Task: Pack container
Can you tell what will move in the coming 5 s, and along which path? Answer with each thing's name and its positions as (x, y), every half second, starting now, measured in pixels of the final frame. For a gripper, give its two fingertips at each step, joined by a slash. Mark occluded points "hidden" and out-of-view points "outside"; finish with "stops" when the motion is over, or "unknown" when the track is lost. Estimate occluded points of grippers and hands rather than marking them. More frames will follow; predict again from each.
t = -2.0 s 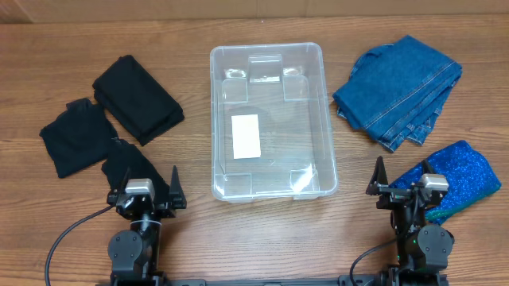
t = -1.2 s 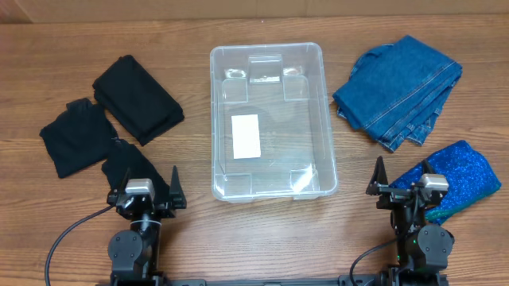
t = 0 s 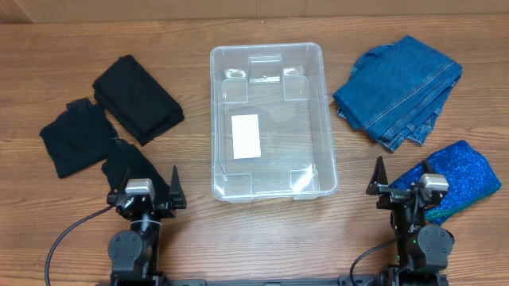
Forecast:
folded blue jeans: (398, 91) (398, 91) (398, 91) (398, 91) (398, 91) (398, 91) (398, 91) (398, 91) (398, 91) (395, 90) (385, 86)
robot's left gripper: (131, 170)/(174, 168) (131, 170)/(174, 168) (131, 170)/(174, 168) (131, 166)/(175, 166) (123, 130)/(168, 126) (132, 118)/(175, 114) (132, 118)/(175, 114) (133, 119)/(175, 116) (134, 120)/(176, 117) stops
robot's right gripper: (379, 158)/(422, 161) (379, 158)/(422, 162) (379, 158)/(422, 162) (383, 158)/(424, 167) (407, 102)/(449, 119) (437, 82)/(464, 105) (427, 90)/(445, 110) (431, 96)/(451, 116) (427, 97)/(445, 117) (420, 89)/(437, 107) (399, 79)/(415, 93)

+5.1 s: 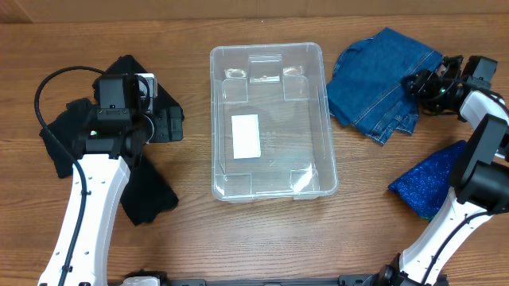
folded blue jeans: (383, 85) (394, 78) (429, 55) (336, 62) (283, 88) (264, 104) (261, 111) (264, 116) (268, 121) stops
robot's right gripper: (402, 83)/(412, 93) (406, 86)/(409, 89) (444, 37)/(448, 40) (357, 44)/(362, 43) (291, 64)/(295, 64) (257, 83)/(260, 83) (279, 87)/(313, 93) (330, 77)/(357, 81) (480, 106)/(505, 146) (484, 171)/(490, 213) (451, 185)/(457, 221)

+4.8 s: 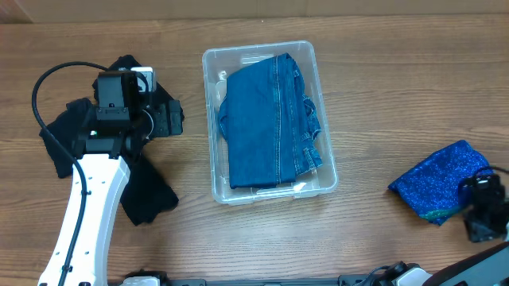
blue sequin cloth: (445, 181) (445, 180) (440, 178) (429, 160) (406, 75) (278, 102) (253, 89) (244, 98) (249, 101) stops
robot's right gripper: (462, 182)/(467, 221) (451, 183)/(459, 217) (443, 188)/(445, 199) (439, 156)/(441, 165) (408, 65)/(414, 70) (282, 94)/(289, 94) (258, 79)/(265, 81) (250, 89)/(256, 92) (259, 93)/(277, 97) (274, 64)/(275, 64) (256, 90)/(256, 90)

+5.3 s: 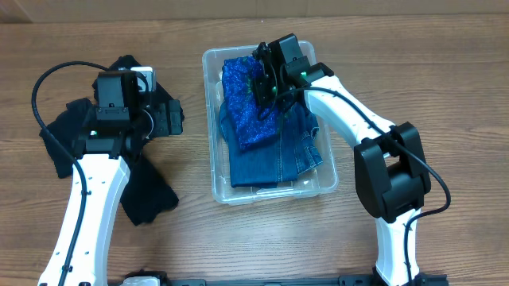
narrow black garment: (139, 181) (139, 181) (139, 181) (139, 181) (139, 181) (139, 181) (153, 176) (167, 135) (182, 93) (255, 121) (269, 153)
robot's left gripper: (134, 114)/(176, 111) (129, 119)/(171, 115) (85, 169)/(116, 139) (107, 193)/(128, 162) (118, 212)/(140, 182) (121, 193)/(139, 170) (143, 181)/(145, 178) (152, 177)/(152, 177) (177, 93)/(177, 93) (263, 128)/(263, 128) (266, 149)/(267, 149)
robot's right gripper: (257, 92)/(257, 92) (257, 84)/(279, 79) (326, 60)/(365, 59) (373, 59)/(413, 67) stops

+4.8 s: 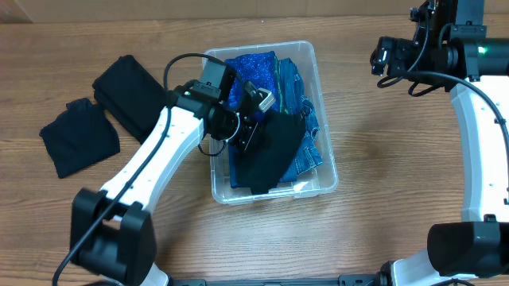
square black garment: (80, 137) (80, 137) (80, 137) (80, 137) (80, 137) (80, 137) (80, 137) (80, 137) (80, 137) (87, 134) (99, 121)
robot's left gripper: (268, 144)/(268, 144) (257, 144)/(272, 153) (257, 105)/(283, 123) (273, 144)/(276, 147) (253, 132)/(272, 144) (102, 78)/(147, 63) (23, 152)/(46, 114) (36, 163)/(62, 137) (55, 162)/(78, 140) (61, 150)/(81, 131) (102, 135)/(107, 130)
robot's right gripper: (372, 60)/(413, 68) (372, 60)/(413, 68) (372, 60)/(414, 68) (371, 60)/(414, 68) (389, 58)/(431, 70) (438, 64)/(479, 85) (438, 64)/(479, 85) (438, 64)/(478, 85) (437, 67)/(477, 88) stops

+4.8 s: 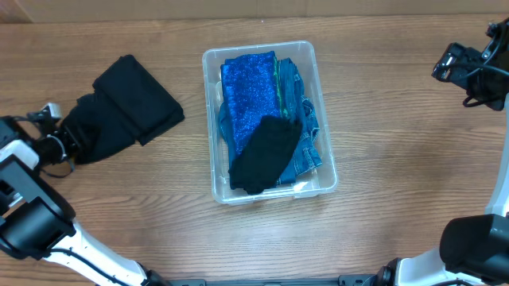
square black garment: (97, 128) (103, 110) (134, 93) (243, 110) (280, 153) (266, 155) (265, 145) (265, 148) (264, 155) stops
robot's left gripper: (90, 137)/(101, 127) (109, 135)/(110, 134) (121, 85)/(122, 85) (264, 115)/(265, 116) (279, 160)/(280, 160) (241, 157)/(252, 159) (248, 118)/(261, 122) (252, 100)/(263, 104) (275, 138)/(275, 138) (270, 175)/(270, 175) (257, 119)/(274, 129)

